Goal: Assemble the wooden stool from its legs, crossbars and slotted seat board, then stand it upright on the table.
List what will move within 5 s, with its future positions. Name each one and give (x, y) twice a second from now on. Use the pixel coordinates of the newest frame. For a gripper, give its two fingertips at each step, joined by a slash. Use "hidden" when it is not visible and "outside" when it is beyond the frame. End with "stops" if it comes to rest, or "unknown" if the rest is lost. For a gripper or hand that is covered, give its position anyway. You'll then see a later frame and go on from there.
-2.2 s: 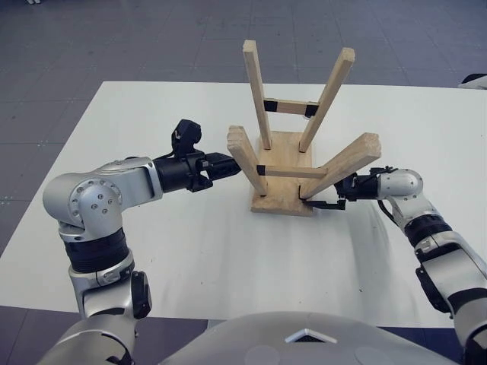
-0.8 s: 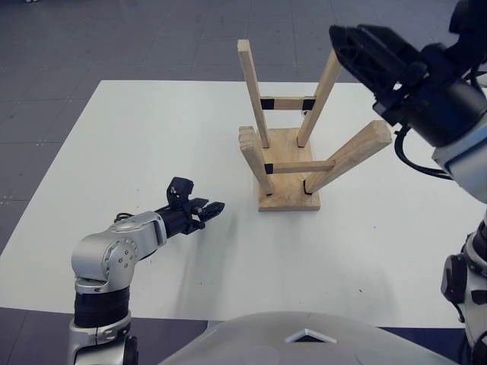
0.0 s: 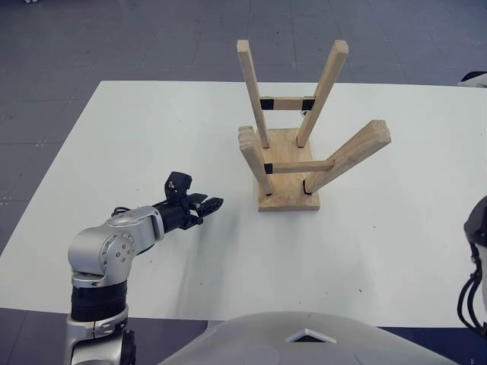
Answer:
wooden stool: (299, 136) (320, 127) (329, 124) (338, 122) (346, 119) (338, 122) (320, 128) (311, 130) (305, 128) (298, 126) (295, 128)
left gripper: (224, 199)/(208, 195) (227, 198)/(211, 195) (230, 200)/(214, 197) (232, 202)/(217, 198) (235, 203)/(220, 200) (242, 198)/(226, 194) (243, 198)/(227, 195) (242, 192)/(226, 187) (248, 184)/(233, 175) (232, 178)/(219, 164) (207, 160)/(197, 141)
right gripper: outside (351, 89)/(380, 76) (360, 96)/(388, 82) (370, 104)/(396, 87) (380, 111)/(405, 93) (321, 171)/(337, 148) (273, 174)/(286, 146) (304, 184)/(313, 155) (339, 186)/(345, 160) (351, 172)/(356, 146) (361, 157)/(367, 127)

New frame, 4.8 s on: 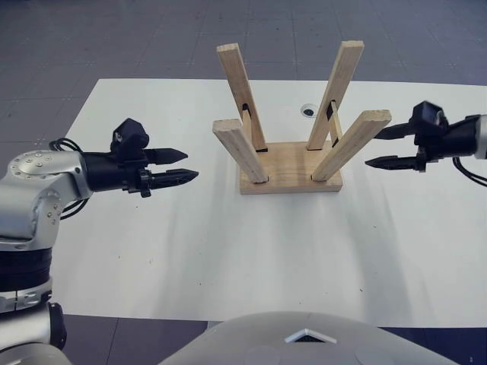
wooden stool: (295, 128) (295, 128) (297, 129) (299, 130) (289, 136) (284, 147) (282, 160) (287, 198) stops
left gripper: (199, 173)/(188, 156) (219, 139)/(210, 119) (240, 146)/(232, 125) (261, 154)/(254, 132) (258, 151)/(253, 133) (249, 152)/(245, 136) (240, 155)/(237, 141) (239, 172)/(233, 166) (211, 166)/(205, 157) (202, 247)/(200, 220) (210, 279)/(210, 245)
right gripper: (364, 163)/(368, 136) (356, 149)/(365, 113) (353, 148)/(358, 119) (349, 148)/(350, 125) (330, 154)/(331, 138) (326, 155)/(326, 142) (329, 154)/(327, 144) (319, 159)/(318, 162) (338, 144)/(341, 153) (385, 215)/(377, 196) (387, 251)/(379, 220)

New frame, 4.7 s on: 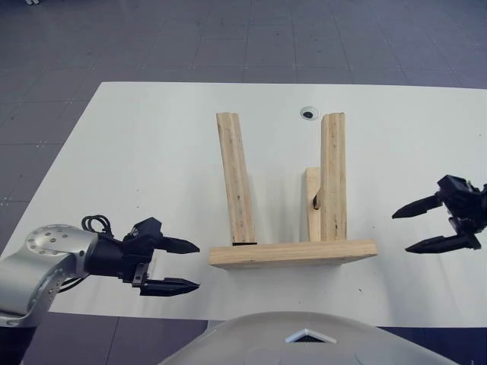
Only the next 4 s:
wooden stool: (287, 202) (284, 198) (282, 195) (281, 191) (284, 183) (289, 167) (289, 158) (288, 149) (288, 144)
left gripper: (200, 286)/(200, 250) (216, 274)/(217, 242) (232, 262)/(234, 234) (237, 239)/(236, 220) (230, 209)/(228, 202) (213, 179)/(213, 184) (199, 143)/(199, 151) (186, 108)/(184, 118) (177, 87)/(176, 99)
right gripper: (405, 249)/(392, 217) (375, 253)/(371, 221) (345, 256)/(349, 226) (332, 236)/(338, 215) (335, 193)/(337, 187) (351, 136)/(350, 145) (355, 116)/(354, 125) (359, 96)/(358, 105) (361, 84)/(360, 94)

